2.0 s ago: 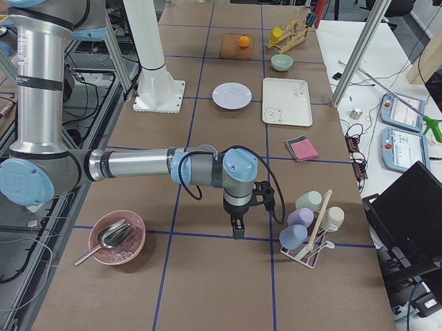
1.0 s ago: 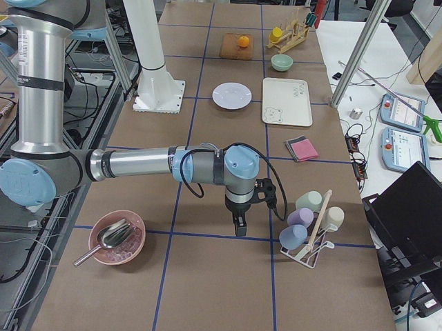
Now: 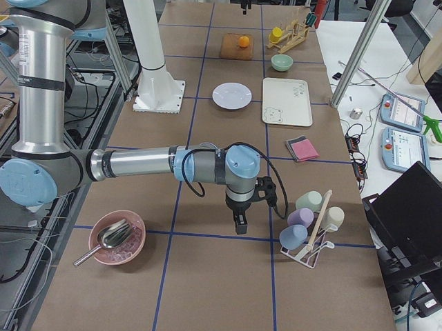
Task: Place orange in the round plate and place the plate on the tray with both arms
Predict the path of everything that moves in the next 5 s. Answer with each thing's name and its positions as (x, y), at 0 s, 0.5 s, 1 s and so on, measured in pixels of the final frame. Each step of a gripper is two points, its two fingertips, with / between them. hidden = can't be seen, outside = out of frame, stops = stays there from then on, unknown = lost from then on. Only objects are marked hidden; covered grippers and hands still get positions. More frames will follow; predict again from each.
orange: (244, 41) (244, 41) (244, 41) (244, 42) (245, 43) (247, 45) (245, 58) (240, 75) (235, 91) (234, 97) (232, 96)
robot's left gripper: (250, 11)/(245, 16) (245, 30)/(241, 36) (245, 36)/(241, 42) (247, 40)/(243, 46) (246, 41)/(242, 47) (247, 42)/(244, 47) (249, 56)/(248, 61) (243, 74)/(242, 81) (237, 89)/(236, 97) (232, 90)/(231, 100) (238, 77)/(236, 86)
robot's right gripper: (234, 206)/(239, 230) (234, 206)/(238, 230) (234, 206)/(238, 230) (234, 206)/(238, 231) (234, 206)/(238, 231) (234, 206)/(238, 230) (237, 202)/(242, 225) (238, 199)/(244, 222) (238, 197)/(244, 221) (239, 196)/(244, 219) (242, 185)/(249, 208)

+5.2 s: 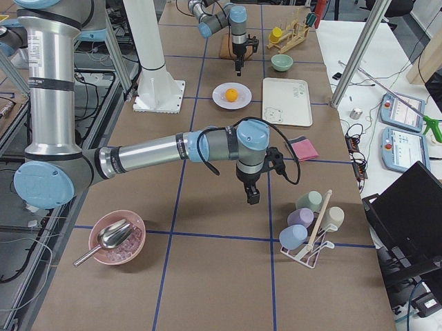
orange: (231, 95) (231, 95) (231, 95) hidden hidden hidden (231, 95) (232, 95) (235, 93) (239, 92) (246, 89)
round white plate: (231, 96) (231, 96) (231, 96) (231, 96) (231, 96) (231, 96) (231, 96) (232, 96) (233, 95) (235, 93) (241, 89)
robot's left gripper: (243, 68)/(240, 76) (260, 36)/(254, 44) (266, 6)/(259, 13) outside outside stops
robot's right gripper: (242, 179)/(250, 201) (245, 159)/(253, 180) (249, 137)/(254, 157) (249, 117)/(251, 136) (247, 101)/(246, 119) (236, 97)/(230, 112) (233, 97)/(227, 108) (231, 103)/(225, 112) (231, 102)/(227, 109) (232, 101)/(230, 104) (238, 93)/(237, 94)

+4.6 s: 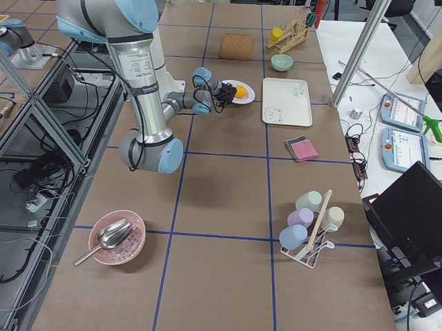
orange: (240, 92) (248, 89) (256, 85) (264, 84) (274, 88) (284, 93) (290, 96) stops
round white plate: (235, 92) (243, 89) (250, 85) (258, 84) (268, 88) (278, 93) (284, 96) stops
robot's right gripper: (233, 99)/(231, 102) (239, 90)/(238, 91) (243, 84)/(243, 85) (260, 88)/(260, 89) (280, 95)/(280, 95) (280, 97)/(279, 98) (269, 91)/(264, 105) (274, 94)/(272, 109) (279, 119)/(283, 135) (268, 164)/(279, 181) (252, 197)/(265, 217)

